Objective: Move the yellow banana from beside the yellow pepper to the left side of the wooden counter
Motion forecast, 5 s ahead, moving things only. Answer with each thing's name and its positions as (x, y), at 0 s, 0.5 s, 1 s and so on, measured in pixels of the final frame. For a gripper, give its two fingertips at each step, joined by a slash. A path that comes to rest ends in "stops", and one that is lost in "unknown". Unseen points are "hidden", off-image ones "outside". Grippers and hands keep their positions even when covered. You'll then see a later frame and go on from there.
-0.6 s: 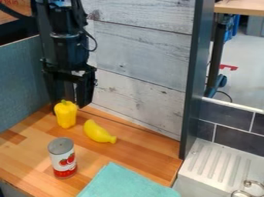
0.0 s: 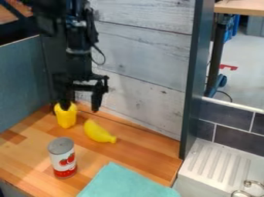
yellow banana: (98, 132) (98, 132) (98, 132) (97, 134) (97, 134) (99, 126) (75, 104) (22, 96) (7, 117) (13, 137) (8, 143)
black robot gripper: (65, 110)/(95, 111) (73, 116)/(100, 117) (80, 122)/(106, 122) (81, 132)/(103, 130) (85, 139)/(103, 137) (88, 132)/(105, 129) (63, 111)/(82, 109) (12, 103)/(32, 102) (1, 124)/(17, 123) (3, 143)/(22, 142) (0, 146)/(15, 145)

